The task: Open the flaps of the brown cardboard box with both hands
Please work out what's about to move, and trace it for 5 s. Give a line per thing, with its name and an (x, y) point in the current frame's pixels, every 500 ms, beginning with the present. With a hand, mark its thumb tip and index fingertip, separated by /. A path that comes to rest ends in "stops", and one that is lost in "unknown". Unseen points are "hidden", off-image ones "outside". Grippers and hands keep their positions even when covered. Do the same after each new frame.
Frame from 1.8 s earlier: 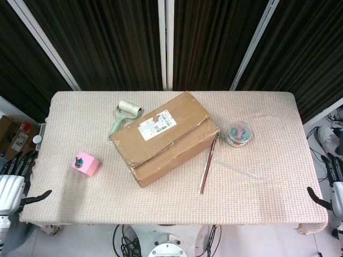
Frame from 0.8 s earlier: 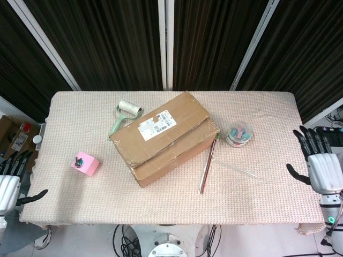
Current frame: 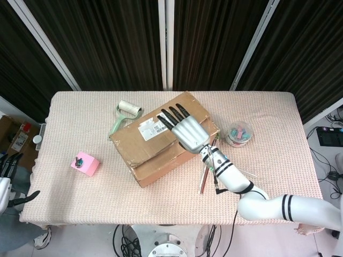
brown cardboard box: (165, 139) (165, 139) (164, 138) (161, 132) (163, 134) (164, 137) (164, 137) (164, 137) (164, 136) (164, 136) (166, 140)
left robot hand: (40, 191)/(23, 154) (38, 190)/(20, 153) (30, 188)/(11, 151) (28, 186)/(8, 148) (29, 185)/(11, 147) (42, 169)/(32, 131) (89, 151)/(88, 110) (134, 148)/(136, 109) (150, 147)/(148, 114) (153, 144)/(151, 115) (156, 142)/(153, 114)
right robot hand: (178, 142)/(158, 116) (170, 138)/(149, 112) (153, 121)/(133, 96) (144, 103)/(125, 77) (144, 97)/(125, 69) (205, 100)/(195, 72) (286, 134)/(290, 106) outside outside outside outside

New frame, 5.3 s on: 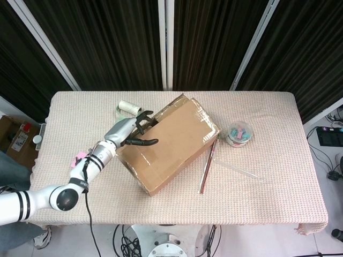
brown cardboard box: (167, 143) (169, 145) (169, 146) (172, 149) (175, 154) (171, 152) stops
left robot hand: (158, 140)/(153, 112) (167, 143)/(166, 112) (181, 157)/(186, 121) (192, 179)/(203, 144) (189, 187)/(200, 154) (175, 177)/(181, 144) (164, 173)/(166, 146) (167, 172)/(168, 147) (174, 172)/(176, 148) (181, 171)/(181, 147) (178, 172)/(180, 149)

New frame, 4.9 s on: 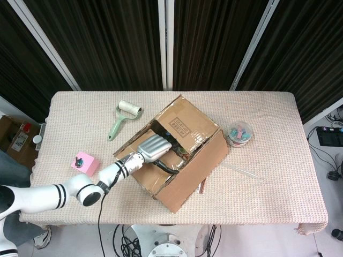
left robot hand: (178, 172)/(180, 149) (175, 171)/(180, 152) (174, 169)/(180, 152) (174, 170)/(180, 150) (155, 172)/(159, 143) (119, 181)/(123, 150) (76, 181)/(76, 149) (59, 183)/(49, 143) (53, 188)/(42, 150) (51, 191)/(39, 152) (54, 191)/(42, 153)
right robot hand: outside outside outside outside (331, 156)/(342, 134) (321, 155)/(338, 127) (300, 152)/(311, 124) (242, 146)/(241, 115) (167, 149)/(155, 119) (163, 140)/(150, 112) (176, 124)/(168, 97)

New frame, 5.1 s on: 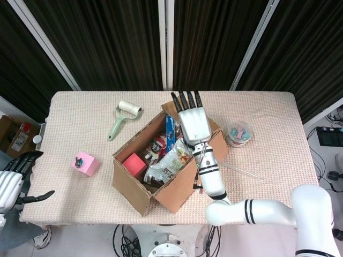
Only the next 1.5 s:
left robot hand: (55, 191)/(43, 153) (58, 192)/(48, 154) (61, 191)/(51, 153) (56, 190)/(44, 153)
right robot hand: (178, 121)/(172, 93) (233, 99)/(238, 65) (260, 106)/(272, 76) (294, 176)/(303, 144)

